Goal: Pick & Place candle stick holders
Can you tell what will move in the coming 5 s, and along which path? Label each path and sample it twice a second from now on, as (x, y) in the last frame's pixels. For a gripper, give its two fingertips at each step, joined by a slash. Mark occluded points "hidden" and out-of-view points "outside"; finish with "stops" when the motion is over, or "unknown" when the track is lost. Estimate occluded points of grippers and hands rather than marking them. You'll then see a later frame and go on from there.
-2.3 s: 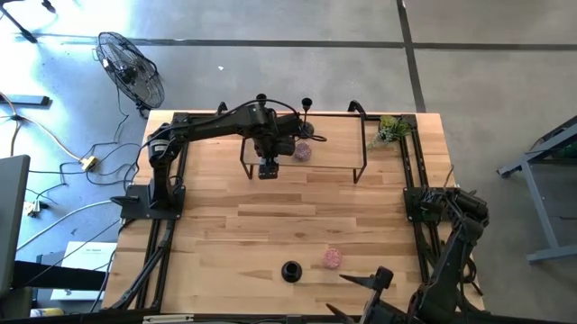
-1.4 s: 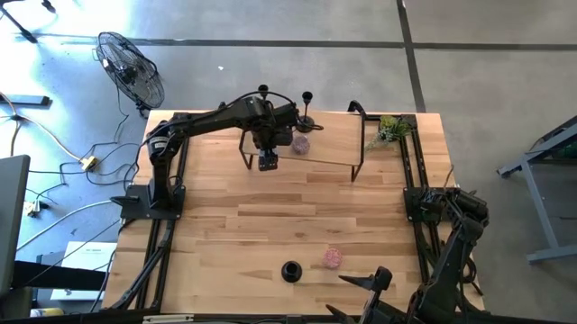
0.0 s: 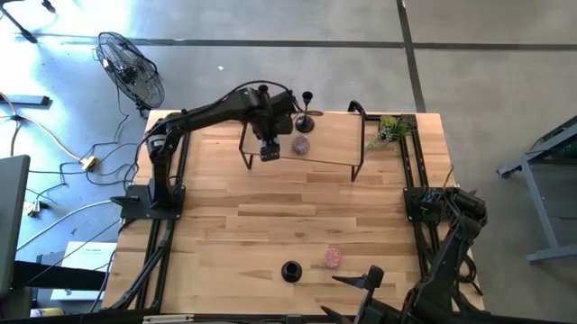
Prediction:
robot's left gripper: (273, 135)/(275, 150) (274, 133)/(276, 148) (272, 132)/(275, 147) (272, 131)/(275, 148) (269, 128)/(274, 145) (272, 129)/(275, 147) (283, 125)/(286, 145) (289, 159)/(284, 184) (273, 227)/(261, 253) (267, 271)/(255, 300) (256, 310)/outside
robot's right gripper: (322, 305)/(332, 277) (321, 305)/(332, 277) (321, 307)/(331, 278) (318, 305)/(328, 277) (318, 305)/(328, 277) (317, 304)/(327, 276) (314, 303)/(323, 274) (314, 302)/(324, 274) (317, 309)/(324, 281) (304, 296)/(313, 274) (292, 275)/(301, 255)

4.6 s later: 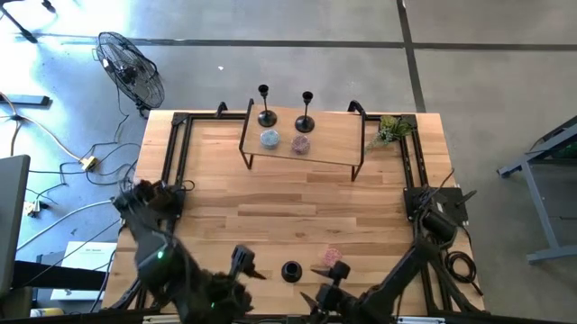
short black candlestick holder: (291, 271) (291, 271) (291, 271) (293, 267) (304, 247) (320, 215) (337, 184) (346, 152) (345, 127) (338, 115) (338, 118)
robot's left gripper: (267, 277)/(256, 306) (254, 313)/outside (252, 314)/outside (250, 317)/outside (255, 306)/outside (254, 307)/outside (255, 307)/outside (265, 315)/outside (291, 285)/(292, 322) (292, 270)/(296, 303) (290, 266)/(295, 298)
robot's right gripper: (301, 290)/(311, 269) (290, 273)/(299, 254) (285, 274)/(293, 255) (286, 268)/(289, 258) (288, 261)/(288, 260) (304, 246)/(304, 245) (337, 197)/(337, 196) (356, 138)/(357, 137) (338, 122)/(338, 121) (332, 105)/(332, 105) (324, 111)/(324, 111)

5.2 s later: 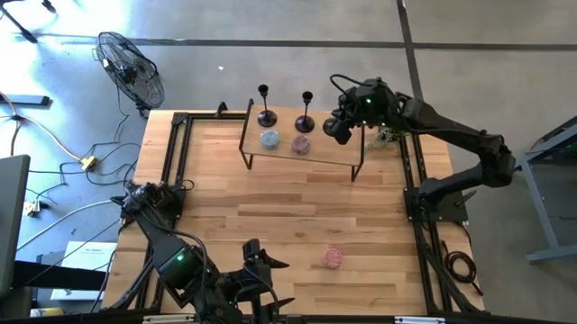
robot's left gripper: (289, 266)/(295, 298) (289, 254)/(296, 284) (293, 250)/(299, 280) (293, 251)/(299, 281) (292, 252)/(298, 281) (291, 252)/(298, 281) (290, 251)/(297, 280) (290, 251)/(296, 281) (289, 262)/(292, 292) (272, 265)/(272, 295) (215, 237)/(215, 271)
robot's right gripper: (331, 112)/(331, 112) (339, 109)/(339, 109) (342, 113)/(342, 113) (337, 116)/(339, 114) (332, 119)/(340, 111) (330, 122)/(339, 111) (332, 115)/(341, 104) (336, 109)/(346, 94) (340, 165)/(339, 146) (348, 240)/(340, 220) (337, 255)/(335, 231)

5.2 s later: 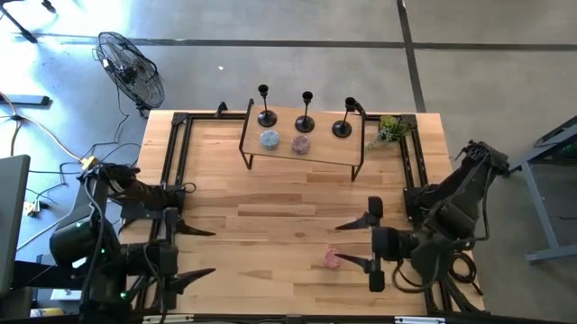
robot's left gripper: (215, 235)/(215, 269) (215, 232)/(213, 265) (216, 233)/(213, 265) (216, 234)/(213, 266) (216, 234)/(213, 266) (216, 234)/(213, 266) (217, 229)/(217, 261) (219, 232)/(220, 263) (230, 182)/(237, 212) (221, 173)/(227, 198) (224, 187)/(224, 211)
robot's right gripper: (334, 254)/(335, 229) (313, 247)/(317, 224) (309, 237)/(315, 215) (309, 237)/(315, 215) (308, 235)/(315, 212) (319, 240)/(326, 220) (321, 248)/(328, 229) (322, 248)/(329, 230) (323, 248)/(330, 230) (330, 243)/(339, 226) (328, 240)/(337, 223)

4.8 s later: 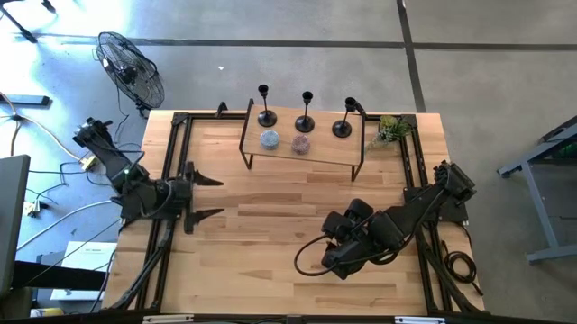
robot's left gripper: (224, 185)/(225, 209) (224, 197)/(221, 219) (227, 209)/(221, 231) (228, 211)/(223, 231) (227, 220)/(219, 239) stops
robot's right gripper: (329, 240)/(337, 223) (329, 240)/(337, 223) (327, 239)/(336, 222) (326, 243)/(333, 226) (323, 245)/(331, 228) (325, 255)/(334, 239) (324, 259)/(339, 250) (328, 259)/(342, 249) (325, 258)/(339, 247) (322, 269)/(337, 254) (328, 266)/(344, 252)

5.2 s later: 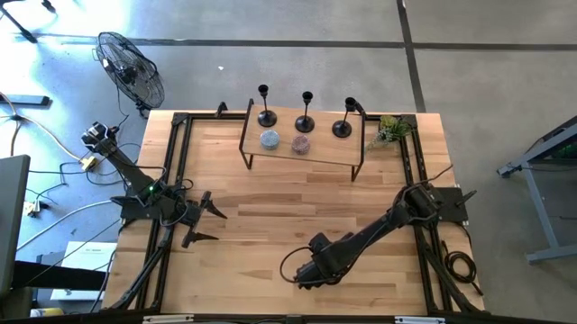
robot's right gripper: (327, 264)/(343, 250) (326, 263)/(342, 249) (327, 263)/(342, 249) (328, 262)/(341, 250) (328, 256)/(341, 243) (320, 206)/(334, 193) (316, 158)/(329, 148) (322, 151)/(336, 143) (323, 154)/(337, 146) (318, 154)/(334, 145) (316, 147)/(333, 137)

